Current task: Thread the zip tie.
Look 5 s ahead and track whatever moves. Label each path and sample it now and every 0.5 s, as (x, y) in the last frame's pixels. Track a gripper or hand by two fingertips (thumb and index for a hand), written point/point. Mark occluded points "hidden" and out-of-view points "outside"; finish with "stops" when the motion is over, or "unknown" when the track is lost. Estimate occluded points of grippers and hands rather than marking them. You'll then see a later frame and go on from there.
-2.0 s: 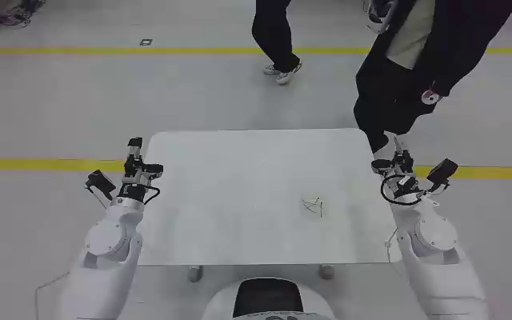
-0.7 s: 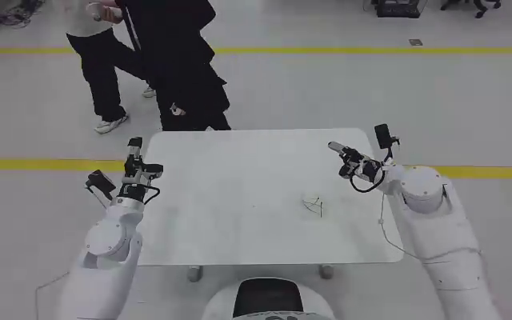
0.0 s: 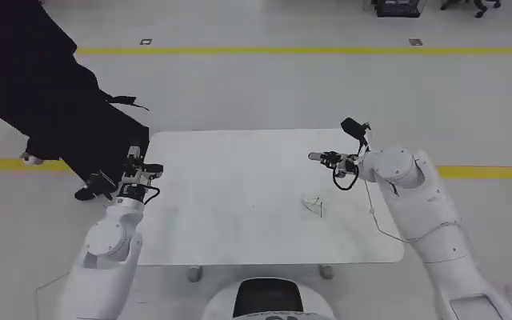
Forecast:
passerby's hand: (22, 156)/(28, 164) (2, 187)/(5, 193) outside outside outside outside outside outside outside outside outside
robot's right gripper: (308, 154)/(337, 169) (304, 163)/(336, 176) (300, 177)/(338, 179) (297, 183)/(335, 185) (296, 183)/(335, 184) (290, 187)/(328, 189) (294, 189)/(333, 189) (292, 192)/(332, 196) (293, 193)/(332, 200) (295, 195)/(334, 204) (300, 197)/(331, 205)

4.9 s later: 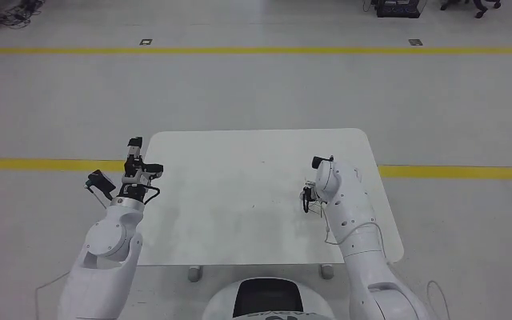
robot's right gripper: (298, 196)/(334, 205) (304, 200)/(322, 205) (306, 202)/(320, 206) (306, 201)/(320, 205) (304, 201)/(316, 205) (311, 204)/(311, 204) (313, 201)/(313, 201) (308, 203)/(316, 205) stops

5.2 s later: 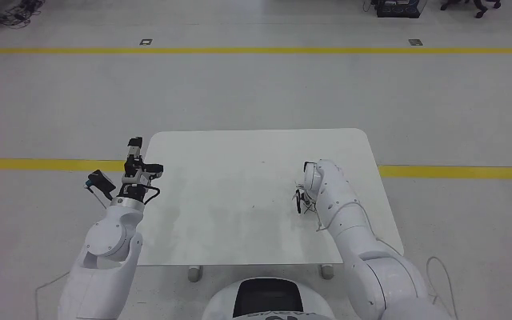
black zip tie: (310, 206) (310, 205) (310, 204) (309, 202) (309, 200) (307, 200) (301, 199) (290, 204) (290, 205) (291, 206) (293, 208)
robot's right gripper: (306, 203)/(315, 205) (308, 205)/(313, 206) (312, 202)/(312, 202) (309, 199)/(309, 199) (310, 196)/(311, 197) (308, 198)/(308, 198) (298, 197)/(298, 197) (288, 202)/(288, 202) (289, 206)/(289, 207) stops

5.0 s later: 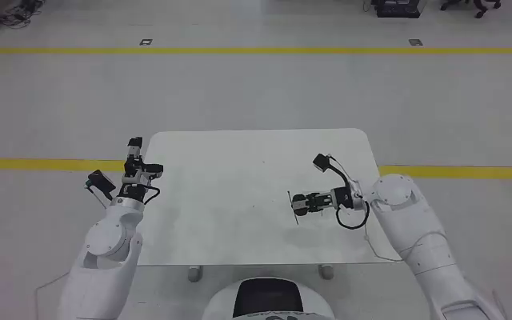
black zip tie: (293, 208) (292, 205) (290, 199) (289, 194) (288, 190) (288, 186) (289, 182) (290, 179) (288, 180) (283, 182) (281, 182)
robot's left gripper: (155, 167)/(136, 139) (155, 167)/(136, 139) (155, 167)/(136, 139) (155, 167)/(136, 139) (204, 176)/(187, 147) (226, 184)/(211, 153) (266, 210)/(258, 178) (283, 221)/(283, 195) (281, 215)/(281, 191) (280, 211)/(281, 188) (278, 207)/(280, 185)
robot's right gripper: (291, 206)/(291, 206) (290, 202)/(290, 202) (289, 201)/(289, 201) (289, 193)/(289, 193) (288, 184)/(288, 184) (286, 185)/(286, 185) (285, 179)/(285, 179) (290, 174)/(290, 174) (286, 177)/(286, 177) (283, 178)/(283, 179) (282, 179)/(282, 179)

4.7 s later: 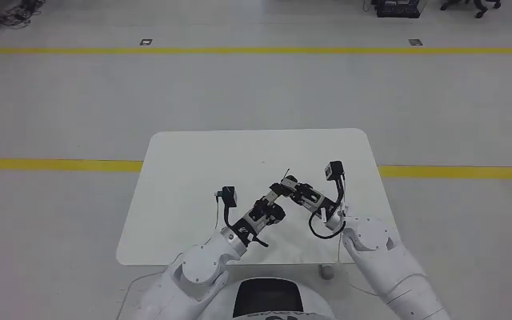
black zip tie: (281, 182) (282, 182) (281, 183) (280, 184) (280, 184) (280, 184) (280, 185) (279, 185) (277, 185) (276, 186) (273, 189)
robot's left gripper: (278, 208)/(280, 186) (277, 205)/(278, 184) (275, 204)/(277, 183) (273, 203)/(275, 183) (277, 196)/(278, 186) (276, 195)/(277, 187) (276, 193)/(277, 190) (276, 193)/(276, 191) (276, 193)/(276, 192) (272, 191)/(272, 190) (268, 190)/(268, 190)
robot's right gripper: (281, 180)/(281, 180) (282, 179)/(282, 179) (282, 178)/(282, 179) (280, 180)/(280, 180) (281, 180)/(281, 180) (281, 180)/(281, 181) (281, 181)/(281, 181) (280, 182)/(280, 182) (280, 182)/(280, 183) (287, 176)/(285, 185) (294, 176)/(290, 192)

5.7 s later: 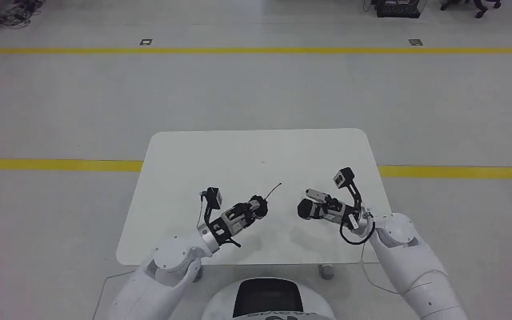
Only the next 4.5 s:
black zip tie: (270, 194) (264, 193) (265, 196) (271, 198) (275, 198) (279, 201) (282, 204) stops
robot's left gripper: (264, 200)/(264, 200) (257, 200)/(257, 200) (257, 203)/(257, 202) (266, 201)/(266, 200) (269, 209)/(269, 208) (270, 206)/(270, 206) (274, 216)/(274, 216) (278, 214)/(278, 213) stops
robot's right gripper: (309, 190)/(298, 208) (304, 194)/(307, 201) (296, 202)/(306, 203) (297, 207)/(305, 204) (301, 200)/(307, 201) (299, 200)/(304, 201) (303, 199)/(307, 201) (301, 201)/(305, 203) (295, 193)/(298, 197) (297, 192)/(297, 198)

